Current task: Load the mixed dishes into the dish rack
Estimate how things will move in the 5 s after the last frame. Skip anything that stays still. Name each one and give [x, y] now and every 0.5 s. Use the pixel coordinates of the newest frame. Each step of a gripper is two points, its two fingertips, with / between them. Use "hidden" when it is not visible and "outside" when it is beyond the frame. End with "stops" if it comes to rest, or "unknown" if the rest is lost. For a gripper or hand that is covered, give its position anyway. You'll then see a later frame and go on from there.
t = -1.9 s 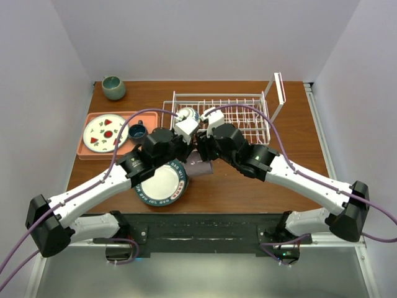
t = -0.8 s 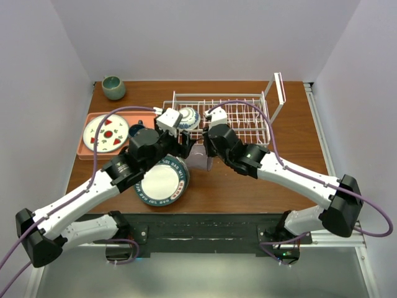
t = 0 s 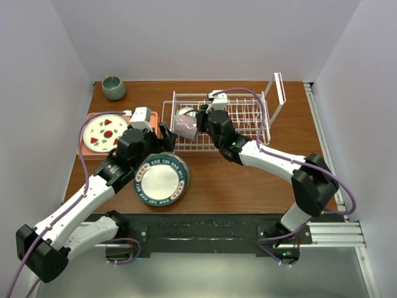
pink mug: [187, 126] [184, 132] [188, 133] [190, 133] [193, 135] [194, 135] [195, 135] [196, 135] [198, 135] stops
robot's left gripper: [155, 135]/[176, 134] [151, 137]/[171, 135] [156, 140]/[175, 137] [162, 144]/[179, 140] [164, 147]/[180, 144] [165, 146]/[181, 143] [163, 144]/[180, 140] stops
robot's right gripper: [197, 114]/[200, 114] [193, 121]/[196, 121] [198, 124]/[200, 123] [200, 124]/[203, 123] [204, 128]/[218, 126] [210, 132]/[223, 131] [192, 119]/[210, 117] [193, 130]/[204, 130] [204, 134]/[210, 134] [204, 131]/[207, 132] [206, 134]/[213, 137]

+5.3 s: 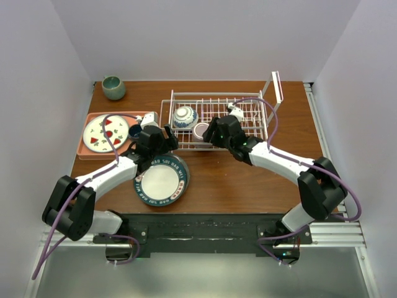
pink mug: [202, 134] [192, 133] [183, 134] stops
robot's left gripper: [161, 144]/[177, 139] [160, 144]/[177, 140] [159, 145]/[176, 140] [152, 135]/[172, 130] [138, 140]/[159, 135] [135, 153]/[156, 147] [137, 155]/[158, 150] [139, 164]/[159, 157] [138, 171]/[157, 163] stops
robot's right gripper: [204, 135]/[215, 139] [191, 133]/[201, 135] [182, 132]/[192, 135] [186, 129]/[202, 132] [197, 158]/[215, 155] [177, 190]/[192, 183] [182, 182]/[197, 178] [184, 177]/[197, 173] [179, 175]/[184, 173] [183, 171]/[188, 170] [184, 175]/[189, 174]

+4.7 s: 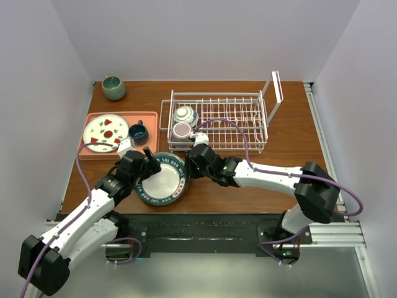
white plate with green lettered rim: [161, 180] [160, 180] [160, 180] [161, 180] [165, 180] [169, 179] [171, 178] [171, 179] [171, 179] [180, 175] [202, 150]
robot's left gripper: [139, 171]/[158, 163] [141, 171]/[159, 163] [147, 172]/[164, 165] [157, 170]/[171, 165] [156, 170]/[170, 166] [150, 170]/[165, 166] [162, 168]/[169, 166] [165, 168]/[170, 167] [166, 167]/[171, 166] [154, 169]/[169, 165] [141, 163]/[161, 157]
robot's right gripper: [184, 171]/[189, 169] [182, 175]/[187, 174] [182, 175]/[187, 174] [183, 175]/[187, 174] [187, 173]/[187, 173] [193, 168]/[194, 168] [191, 172]/[201, 170] [182, 178]/[196, 176] [187, 175]/[189, 175] [197, 170]/[197, 170] [213, 144]/[214, 143]

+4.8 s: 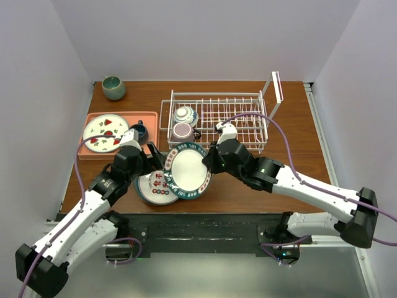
white plate with green lettered rim: [187, 171] [224, 117] [248, 101] [254, 101] [256, 102] stops
robot's left gripper: [145, 162]/[164, 157] [141, 163]/[161, 158] [143, 162]/[162, 157] [145, 164]/[165, 160] [146, 164]/[165, 160] [146, 164]/[165, 160] [146, 164]/[165, 160] [146, 164]/[165, 160] [144, 165]/[164, 160] [141, 167]/[160, 160] [140, 169]/[159, 162]
robot's right gripper: [204, 159]/[204, 159] [238, 110]/[238, 110] [264, 94]/[265, 94] [265, 95]/[265, 95] [259, 97]/[261, 97] [255, 99]/[272, 98] [261, 97]/[279, 97] [264, 93]/[284, 96] [250, 88]/[276, 92] [198, 159]/[214, 155] [184, 179]/[193, 177]

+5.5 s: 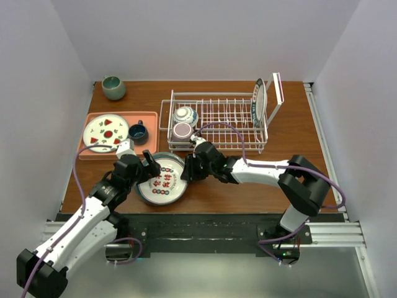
white plate with red characters: [163, 181] [166, 180] [172, 180] [174, 180] [182, 181] [186, 180] [188, 178] [195, 174] [204, 156] [227, 128] [243, 108]
robot's left gripper: [139, 172]/[159, 165] [139, 173]/[158, 166] [143, 173]/[161, 166] [149, 174]/[165, 169] [158, 176]/[167, 173] [164, 177]/[166, 176] [165, 177]/[167, 176] [159, 171]/[168, 169] [149, 167]/[164, 163] [143, 169]/[160, 164] [140, 168]/[158, 163]
robot's right gripper: [181, 178]/[187, 177] [184, 177]/[186, 176] [195, 171]/[199, 170] [196, 170]/[200, 169] [193, 169]/[204, 166] [192, 176]/[206, 174] [197, 172]/[199, 172] [204, 168]/[206, 167] [214, 151]/[216, 150] [232, 129]/[234, 129] [262, 102]/[263, 102]

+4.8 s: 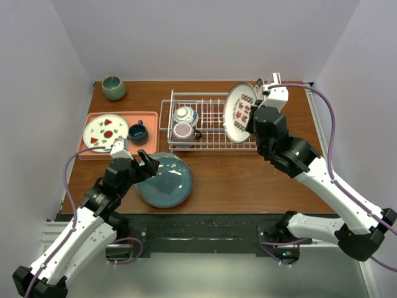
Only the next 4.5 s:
white plate with red characters: [241, 112] [246, 103] [248, 100] [249, 101] [250, 102] [252, 103] stops
robot's right gripper: [252, 112]/[253, 112] [253, 98]/[254, 98] [256, 93]/[258, 93] [250, 99]/[252, 98] [246, 100]/[258, 99] [245, 95]/[264, 95] [245, 88]/[270, 90] [212, 124]/[231, 121] [195, 169]/[210, 163] [188, 180]/[200, 178]

